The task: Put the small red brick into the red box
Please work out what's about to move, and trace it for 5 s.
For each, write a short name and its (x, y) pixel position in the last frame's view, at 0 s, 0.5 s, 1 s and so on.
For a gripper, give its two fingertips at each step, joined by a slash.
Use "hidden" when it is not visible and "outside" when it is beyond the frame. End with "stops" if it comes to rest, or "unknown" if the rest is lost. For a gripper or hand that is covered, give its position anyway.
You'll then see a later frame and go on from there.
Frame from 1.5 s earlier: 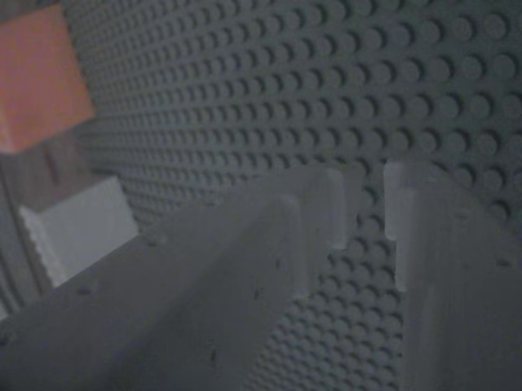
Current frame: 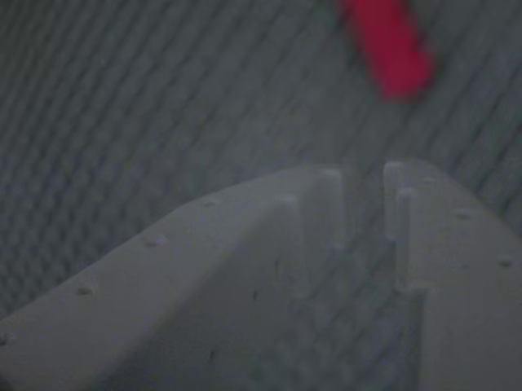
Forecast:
small red brick: (385, 33) (307, 148) (300, 185) (310, 202) (320, 214) (328, 219) (337, 225) (338, 226) hidden hidden hidden
robot gripper: (359, 204)/(386, 201) (241, 195)/(386, 201) (230, 195)/(386, 201) (246, 196)/(386, 201) (262, 197)/(387, 201) (279, 199)/(387, 201) (295, 201)/(387, 201) (299, 201)/(387, 201) (311, 202)/(387, 201) (327, 203)/(386, 201) (343, 203)/(386, 201)

